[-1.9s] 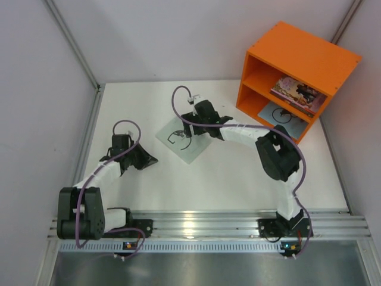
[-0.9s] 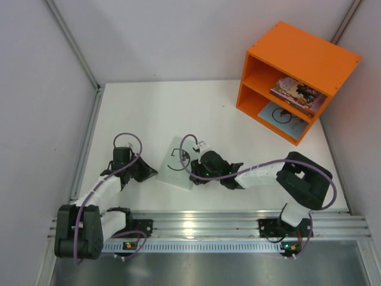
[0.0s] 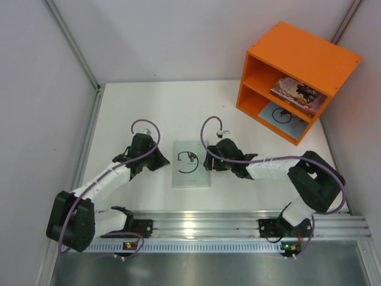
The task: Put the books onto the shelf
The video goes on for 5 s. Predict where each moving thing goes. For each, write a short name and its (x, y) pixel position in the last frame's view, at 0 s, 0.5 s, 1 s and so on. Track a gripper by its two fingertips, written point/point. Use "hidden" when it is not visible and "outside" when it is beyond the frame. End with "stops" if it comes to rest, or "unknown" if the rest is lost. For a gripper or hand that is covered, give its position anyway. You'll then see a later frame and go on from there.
pale green book: (191, 164) (191, 164) (189, 170) (187, 175) (185, 173) (183, 169) (185, 166) (186, 141) (181, 140) (182, 142) (189, 146)
robot's left gripper: (168, 163)/(168, 163) (170, 170)/(170, 170) (169, 173)/(169, 173) (168, 173)/(168, 173) (167, 173)/(167, 173) (169, 176)/(169, 176) (161, 161)/(170, 157) (160, 157)/(170, 149) (168, 156)/(171, 149) (171, 156)/(172, 154) (177, 157)/(178, 155)
robot's right gripper: (205, 164)/(217, 163) (196, 161)/(207, 162) (194, 167)/(205, 169) (192, 176)/(202, 178) (191, 170)/(200, 173) (184, 164)/(191, 167) (190, 170)/(192, 170) (192, 140)/(193, 142) (187, 141)/(187, 143) (187, 150)/(188, 155) (197, 158)/(213, 151)

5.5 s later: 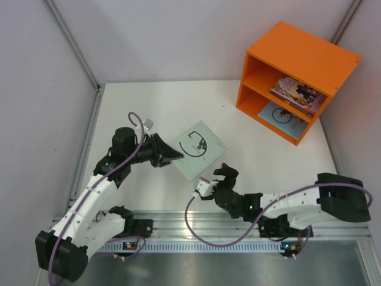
pale green book: (196, 150) (199, 154) (202, 153) (205, 152) (205, 149) (201, 146) (203, 144) (206, 148) (210, 143) (224, 127) (242, 124)
robot's left gripper: (182, 157)/(183, 155) (182, 163)/(183, 161) (186, 158)/(187, 156) (189, 156)/(190, 154) (188, 157)/(190, 155) (173, 146)/(183, 140) (183, 146)/(184, 145) (189, 148)/(190, 146) (181, 146)/(185, 139) (150, 132)/(159, 124) (145, 163)/(156, 158)
robot's right gripper: (214, 179)/(222, 163) (210, 176)/(213, 166) (208, 178)/(209, 169) (209, 171)/(210, 163) (208, 154)/(209, 152) (202, 146)/(202, 144) (204, 146)/(204, 145) (205, 153)/(205, 150) (205, 148)/(206, 146) (221, 130)/(221, 128) (242, 121)/(243, 119)

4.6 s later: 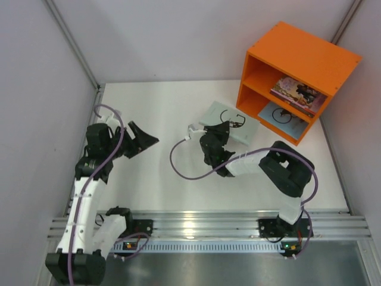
pale green book: (229, 123) (247, 124) (257, 121) (265, 120) (268, 119) (269, 119) (271, 119) (275, 117) (278, 115) (281, 114) (281, 113)
robot's left gripper: (147, 146)/(157, 139) (146, 167)/(157, 163) (146, 172)/(157, 167) (147, 172)/(158, 167) (147, 172)/(158, 168) (147, 172)/(158, 168) (147, 172)/(158, 168) (147, 173)/(158, 169) stops
robot's right gripper: (227, 124)/(228, 121) (245, 123)/(245, 121) (255, 121)/(255, 118) (262, 120)/(263, 118) (264, 118)/(265, 116) (268, 129)/(271, 122) (272, 123)/(273, 121) (276, 120)/(277, 118) (280, 122)/(284, 116) (280, 122)/(283, 117) (281, 119)/(282, 117)

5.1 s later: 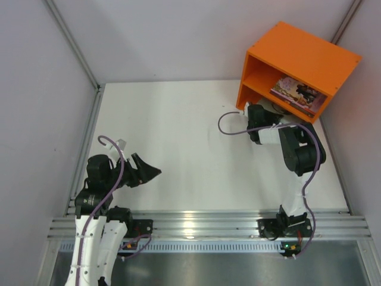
robot's right gripper: (281, 118)/(282, 116) (282, 118)/(283, 117) (284, 121)/(285, 119) (283, 131)/(288, 123) (283, 129)/(287, 123) (277, 132)/(282, 125) (275, 125)/(279, 120) (271, 126)/(275, 120) (271, 123)/(274, 119) (273, 122)/(276, 118) (275, 121)/(277, 118)

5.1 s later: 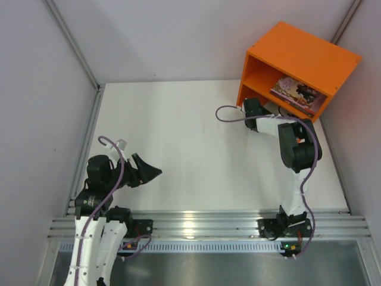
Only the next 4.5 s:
robot's left gripper: (150, 174)/(161, 170) (150, 174)/(161, 170) (150, 174)/(161, 170) (150, 174)/(161, 170) (150, 174)/(161, 170) (150, 174)/(161, 170) (150, 174)/(161, 170) (149, 168)/(160, 165) (142, 152)/(156, 148) (148, 151)/(160, 147)
robot's right gripper: (275, 121)/(277, 118) (275, 121)/(278, 117) (274, 126)/(279, 119) (286, 131)/(291, 125) (288, 129)/(293, 122) (286, 125)/(290, 121) (285, 123)/(289, 119) (258, 118)/(263, 113) (226, 127)/(245, 121) (256, 156)/(273, 153)

